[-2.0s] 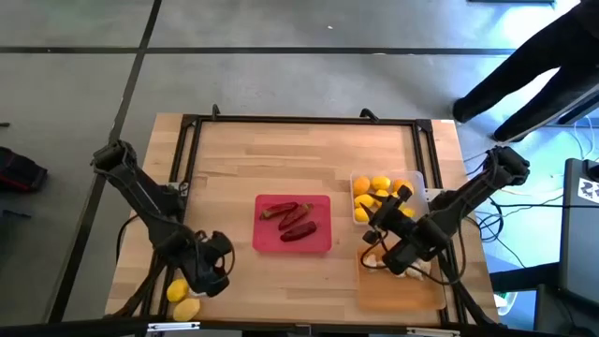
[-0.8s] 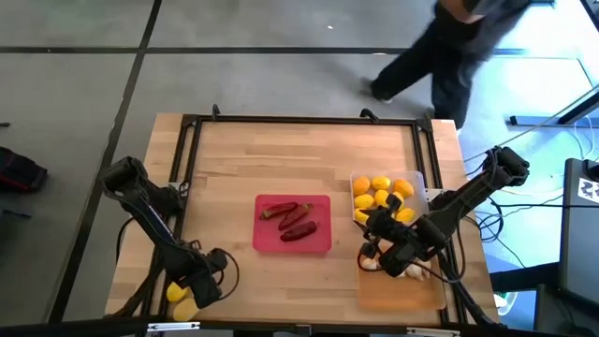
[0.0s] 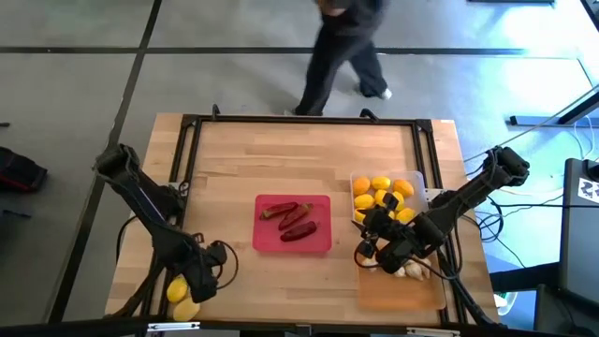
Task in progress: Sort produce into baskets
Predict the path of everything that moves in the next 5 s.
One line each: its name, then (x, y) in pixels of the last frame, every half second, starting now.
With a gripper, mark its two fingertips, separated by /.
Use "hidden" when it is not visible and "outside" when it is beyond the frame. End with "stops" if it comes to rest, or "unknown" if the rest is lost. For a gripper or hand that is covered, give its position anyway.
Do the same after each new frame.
white garlic bulb: hidden (198, 279) (208, 270) (219, 262) (240, 244) (273, 224) (293, 221) (298, 222) (303, 226) (325, 242) (360, 265)
robot's left gripper: (206, 271)/(207, 275) (197, 270)/(198, 283) (195, 272)/(194, 284) (205, 270)/(205, 276) (235, 245)/(235, 252) (268, 219)/(270, 227) (288, 220)/(290, 228) (291, 221)/(293, 229) (289, 219)/(292, 233) (273, 229)/(274, 245) (270, 228)/(272, 243)
robot's right gripper: (353, 221)/(358, 211) (353, 221)/(358, 212) (353, 221)/(358, 212) (352, 224)/(357, 215) (336, 230)/(345, 214) (309, 237)/(315, 220) (299, 238)/(302, 225) (298, 231)/(299, 230) (302, 230)/(302, 230) (332, 247)/(332, 246) (375, 279)/(375, 278)

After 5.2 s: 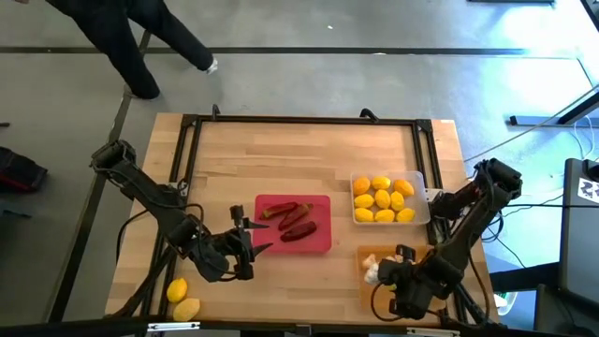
white garlic bulb: (374, 274) (380, 274) (386, 277) (391, 279) stops
pale yellow lemon: (186, 309) (186, 309) (186, 309) (186, 309) (186, 309) (186, 309) hidden (182, 311) (181, 312) (174, 313) (174, 312)
bright yellow lemon: (177, 290) (177, 290) (177, 290) (177, 290) (177, 290) (177, 290) hidden hidden hidden (181, 271) (182, 271)
robot's left gripper: (270, 227)/(272, 243) (271, 225)/(273, 240) (272, 222)/(274, 237) (276, 226)/(277, 241) (244, 266)/(243, 281) (199, 288)/(203, 301) (185, 298)/(190, 311) (188, 299)/(192, 312) (189, 298)/(192, 311) (182, 297)/(186, 314) (174, 299)/(177, 316)
robot's right gripper: (386, 284)/(386, 284) (395, 283)/(395, 282) (399, 290)/(402, 279) (370, 275)/(372, 261) (359, 257)/(361, 244) (352, 243)/(355, 230) stops

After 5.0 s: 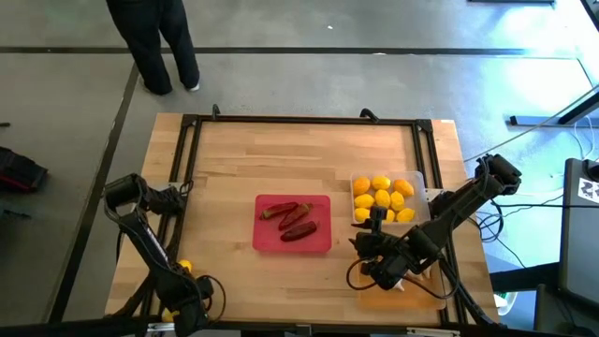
pale yellow lemon: (174, 312) (174, 312) (176, 312) hidden (251, 258) (284, 242) (297, 233) (306, 233) (320, 227) (352, 213) (384, 200)
robot's left gripper: (174, 299)/(177, 316) (175, 303)/(177, 316) (190, 299)/(192, 312) (228, 281)/(228, 295) (264, 245)/(261, 260) (283, 232)/(279, 247) (295, 221)/(293, 236) (307, 224)/(305, 239) (306, 225)/(305, 240) (299, 224)/(296, 245) (276, 229)/(274, 248)
robot's right gripper: (350, 239)/(352, 225) (350, 239)/(353, 225) (351, 240)/(353, 227) (347, 245)/(349, 231) (334, 239)/(337, 225) (317, 232)/(321, 218) (306, 246)/(312, 222) (296, 243)/(302, 217) (298, 240)/(301, 225) (300, 241)/(304, 225) (335, 229)/(339, 214)

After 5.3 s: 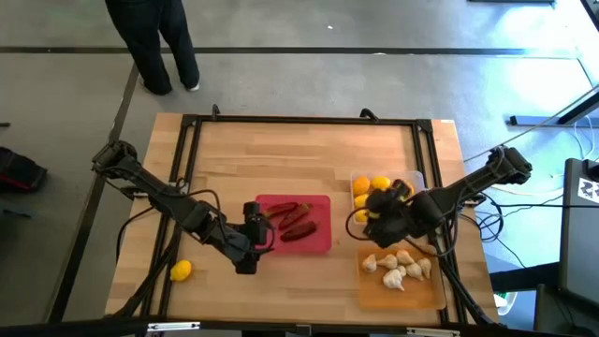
robot's left gripper: (275, 230)/(273, 249) (275, 230)/(273, 249) (275, 230)/(273, 249) (275, 230)/(273, 249) (274, 230)/(273, 249) (275, 230)/(273, 249) (257, 237)/(256, 256) (215, 239)/(219, 256) (187, 244)/(197, 257) (181, 255)/(190, 268) (178, 262)/(187, 275)
robot's right gripper: (364, 215)/(372, 202) (394, 199)/(405, 190) (399, 202)/(411, 195) (395, 202)/(410, 195) (400, 196)/(415, 187) (397, 197)/(410, 189) (344, 210)/(352, 198) (342, 211)/(349, 198) (338, 214)/(345, 201) stops

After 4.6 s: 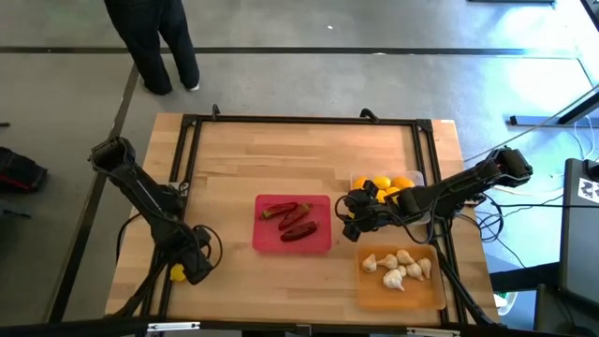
bright yellow lemon: (180, 271) (178, 273) (177, 274) (187, 273) (231, 253) (263, 241) (291, 231) (304, 228) (304, 229) (311, 221) (314, 216)
robot's left gripper: (179, 256)/(189, 269) (179, 265)/(188, 278) (180, 268)/(185, 278) (193, 269)/(196, 280) (234, 249)/(235, 262) (267, 232)/(267, 247) (292, 224)/(293, 240) (306, 220)/(308, 235) (307, 220)/(309, 237) (303, 218)/(305, 236) (292, 218)/(294, 235)
robot's right gripper: (337, 215)/(344, 201) (337, 215)/(344, 201) (337, 215)/(344, 201) (336, 215)/(342, 201) (329, 217)/(335, 203) (318, 228)/(322, 207) (303, 236)/(304, 215) (298, 241)/(298, 219) (298, 238)/(297, 225) (299, 237)/(299, 224) (321, 217)/(323, 205)

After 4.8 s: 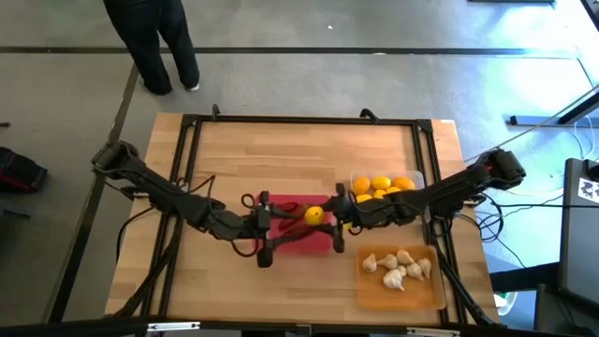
bright yellow lemon: (314, 216) hidden hidden hidden hidden hidden hidden (395, 204) stops
robot's left gripper: (298, 218)/(299, 236) (286, 220)/(288, 236) (286, 220)/(288, 237) (286, 220)/(288, 237) (286, 220)/(288, 237) (287, 219)/(289, 236) (285, 231)/(283, 238) (272, 202)/(272, 203) (255, 189)/(255, 189) (244, 182)/(244, 182) (241, 183)/(241, 183)
robot's right gripper: (307, 226)/(308, 213) (347, 207)/(352, 197) (380, 199)/(388, 190) (396, 209)/(404, 201) (396, 210)/(406, 202) (384, 206)/(397, 193) (366, 201)/(370, 193) (360, 198)/(360, 197) (368, 193)/(368, 193) (379, 190)/(379, 189) (379, 204)/(379, 203)

